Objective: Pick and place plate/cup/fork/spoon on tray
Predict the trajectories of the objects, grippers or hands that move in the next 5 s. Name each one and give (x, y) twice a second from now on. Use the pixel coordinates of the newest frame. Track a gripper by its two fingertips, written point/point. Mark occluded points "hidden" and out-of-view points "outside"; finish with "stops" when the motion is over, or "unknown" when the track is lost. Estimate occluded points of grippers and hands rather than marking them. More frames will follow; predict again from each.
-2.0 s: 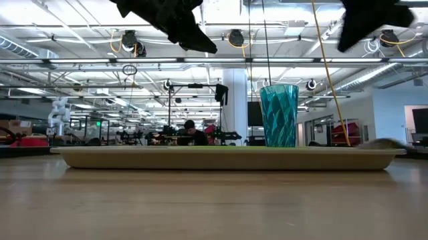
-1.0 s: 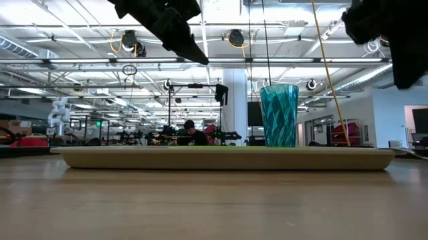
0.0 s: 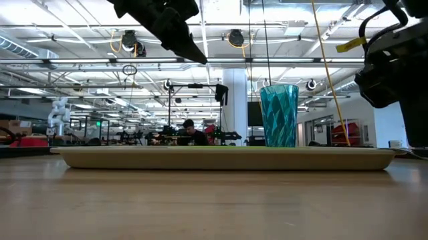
fork with pink handle: (421, 157) (422, 157) (423, 158) (411, 122) (360, 51) (315, 26) (271, 14) (231, 4) (211, 5) (191, 7) (199, 12)
robot's left gripper: (206, 62)/(205, 60) (206, 62)/(205, 60) (206, 62)/(205, 60) (206, 62)/(205, 60) (201, 68)/(200, 65) (198, 58)/(196, 54) (183, 17)/(177, 8) outside (177, 6)/outside (178, 11)/(165, 0) (186, 13)/(173, 2)
robot's right gripper: (415, 121)/outside (408, 131)/outside (417, 152)/(423, 156) (399, 117)/(399, 117) (329, 20)/(329, 20) outside outside outside outside outside outside

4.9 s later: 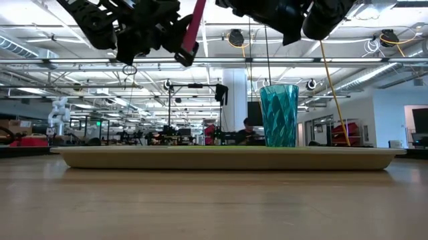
fork with pink handle: (198, 13) (202, 6) (196, 1) (188, 4) (185, 2) (191, 2) (195, 13) (199, 24) (164, 77) (147, 95) (141, 117)
robot's left gripper: (190, 17)/(178, 6) (171, 1)/outside (189, 14)/(176, 4) (192, 23)/(180, 11) (187, 14)/(178, 8) (196, 14)/(189, 7) (200, 14)/(195, 7) (190, 44)/(189, 39) (156, 91)/(159, 89) (136, 103)/(141, 100) (129, 123)/(136, 121)
robot's right gripper: outside outside outside outside outside outside outside (224, 8)/(222, 15) (243, 11)/(246, 15) (252, 33)/(254, 31) (263, 46)/(266, 43)

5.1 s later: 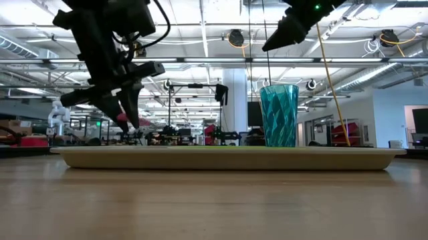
fork with pink handle: (140, 123) (134, 124) (118, 129) (124, 142) (133, 149) (139, 151) stops
robot's left gripper: (130, 130)/(137, 127) (120, 131)/(129, 130) (100, 135)/(109, 135) (109, 139)/(120, 138) (104, 149)/(124, 148) (137, 147)/(158, 143) (141, 145)/(160, 143) (136, 148)/(154, 148) (127, 154)/(145, 155) (123, 154)/(142, 155) (116, 153)/(135, 155)
robot's right gripper: (265, 47)/(268, 44) (281, 45)/(282, 45) (294, 30)/(294, 34) (296, 23)/(294, 29) stops

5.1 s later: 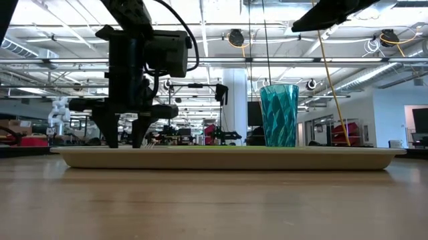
robot's left gripper: (116, 152)/(135, 154) (120, 148)/(138, 150) (152, 141)/(166, 143) (148, 142)/(162, 144) (141, 142)/(155, 145) (144, 145)/(158, 148) (142, 147)/(157, 150) (141, 144)/(155, 147) (138, 143)/(152, 147) (135, 143)/(150, 147) (147, 135)/(160, 138)

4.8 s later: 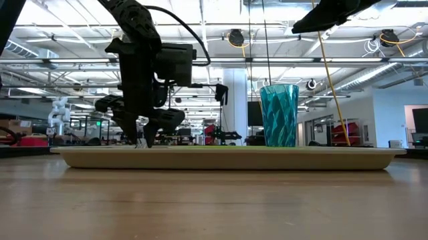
robot's left gripper: (136, 142)/(151, 146) (157, 110)/(171, 113) (153, 109)/(167, 111) (145, 138)/(160, 139) (143, 140)/(158, 142) (141, 143)/(157, 144) (140, 144)/(156, 144) (140, 144)/(156, 143) (129, 142)/(146, 141) (133, 143)/(150, 144) (141, 144)/(157, 144)

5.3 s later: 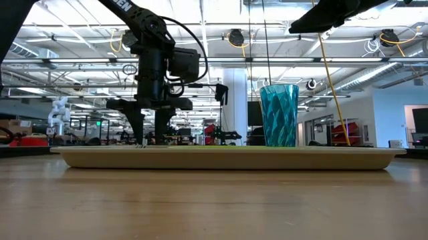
robot's left gripper: (141, 144)/(156, 144) (141, 144)/(157, 144) (143, 144)/(158, 144) (147, 144)/(162, 144) (145, 144)/(160, 144) (138, 143)/(153, 144) (141, 139)/(155, 140) (121, 104)/(139, 102) (11, 75)/(47, 76) outside outside
robot's right gripper: (293, 25)/(291, 31) (293, 25)/(291, 31) (293, 25)/(291, 31) (293, 25)/(291, 31) (293, 25)/(291, 31) (293, 26)/(291, 31) (293, 26)/(291, 31) (295, 30)/(293, 35) (290, 18)/(289, 24) (291, 11)/(287, 19) (289, 2)/(285, 11)

